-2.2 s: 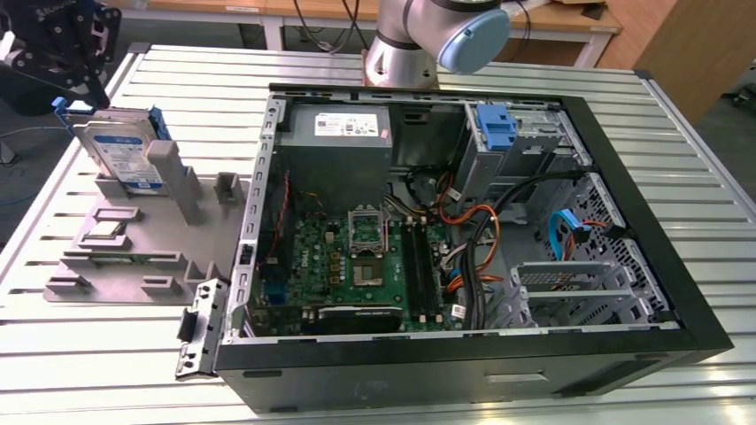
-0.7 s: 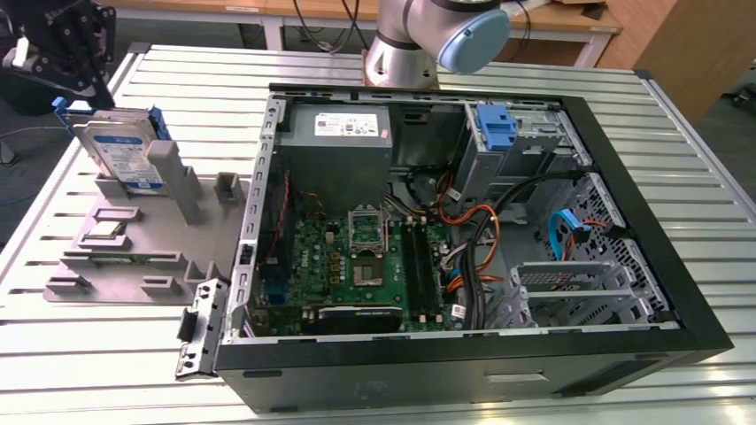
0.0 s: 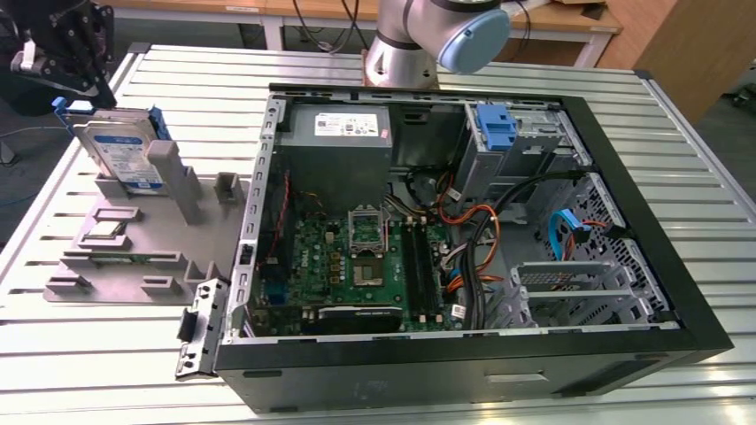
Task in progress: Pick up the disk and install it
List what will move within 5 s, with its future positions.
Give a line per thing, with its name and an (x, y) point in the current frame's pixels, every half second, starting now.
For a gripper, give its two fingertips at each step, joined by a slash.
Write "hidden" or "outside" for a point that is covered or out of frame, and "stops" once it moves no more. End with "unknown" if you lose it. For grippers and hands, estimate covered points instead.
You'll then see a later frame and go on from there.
gripper: (106, 106)/(106, 107) (107, 104)/(107, 105) (105, 103)/(105, 104) (105, 105)/(104, 105) (105, 105)/(105, 105) (105, 105)/(105, 105) (106, 104)/(104, 106) (110, 96)/(98, 113) (113, 92)/(94, 116) (114, 90)/(93, 118) (116, 94)/(96, 122)

